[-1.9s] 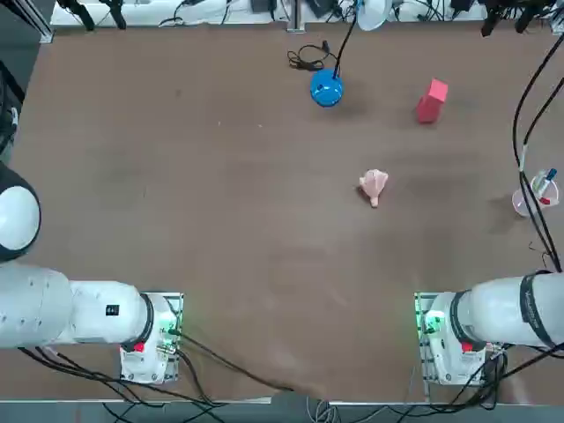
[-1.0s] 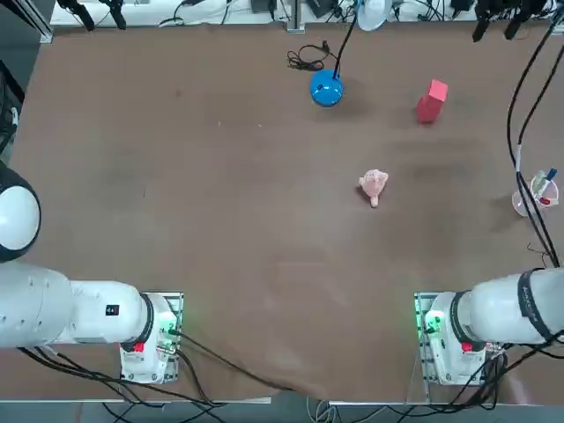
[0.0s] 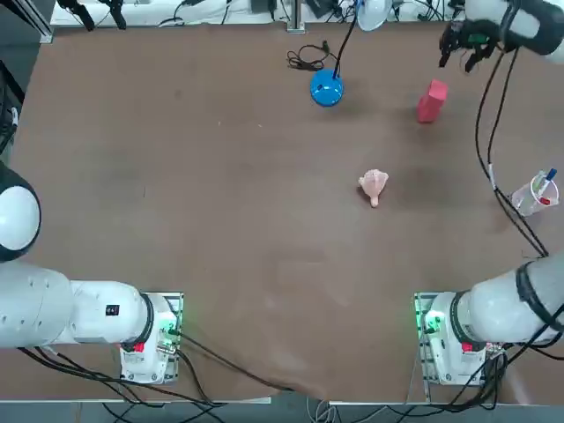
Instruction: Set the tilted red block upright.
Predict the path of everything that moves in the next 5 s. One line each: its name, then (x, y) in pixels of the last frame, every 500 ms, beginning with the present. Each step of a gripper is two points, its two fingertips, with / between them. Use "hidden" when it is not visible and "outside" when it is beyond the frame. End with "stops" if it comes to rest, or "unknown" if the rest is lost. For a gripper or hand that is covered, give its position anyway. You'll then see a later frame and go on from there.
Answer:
red block: (435, 94) (435, 94) (435, 94) (435, 94) (435, 94) (435, 94) (435, 94) (435, 94) (436, 92) (442, 83) (441, 85)
right gripper: (441, 66)/(467, 71) (434, 73)/(457, 81) (429, 80)/(453, 87) (428, 83)/(451, 90) (427, 86)/(449, 93) (426, 88)/(448, 96) (426, 90)/(447, 98) (425, 92)/(447, 100) (426, 91)/(446, 96) (432, 84)/(453, 85) (432, 85)/(452, 80)

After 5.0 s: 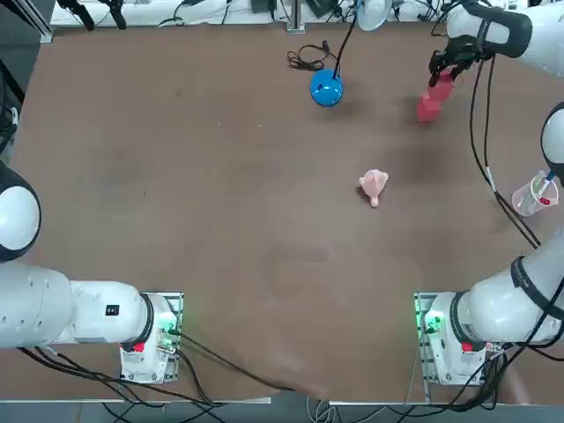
red block: (441, 85) (440, 82) (438, 88) (437, 92) (437, 93) stops
right gripper: (432, 85)/(452, 80) (431, 83)/(450, 76) (430, 89)/(449, 82) (429, 93)/(448, 85) (429, 94)/(449, 86) (429, 96)/(449, 87) (428, 97)/(448, 88) (427, 98)/(447, 89) (427, 98)/(447, 89) (429, 95)/(448, 87) (431, 89)/(451, 82)

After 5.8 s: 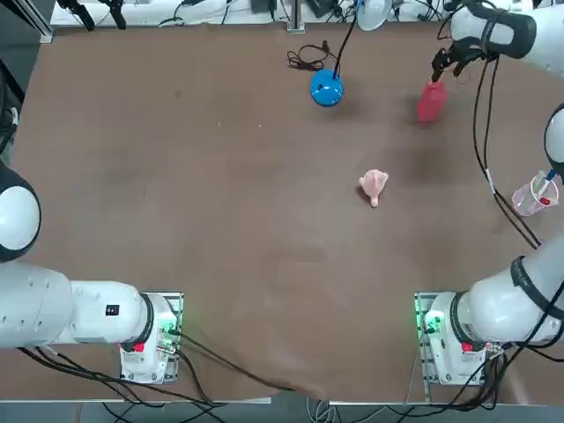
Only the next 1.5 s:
right gripper: (434, 81)/(456, 76) (444, 61)/(468, 55) (464, 34)/(491, 26) (478, 23)/(509, 17)

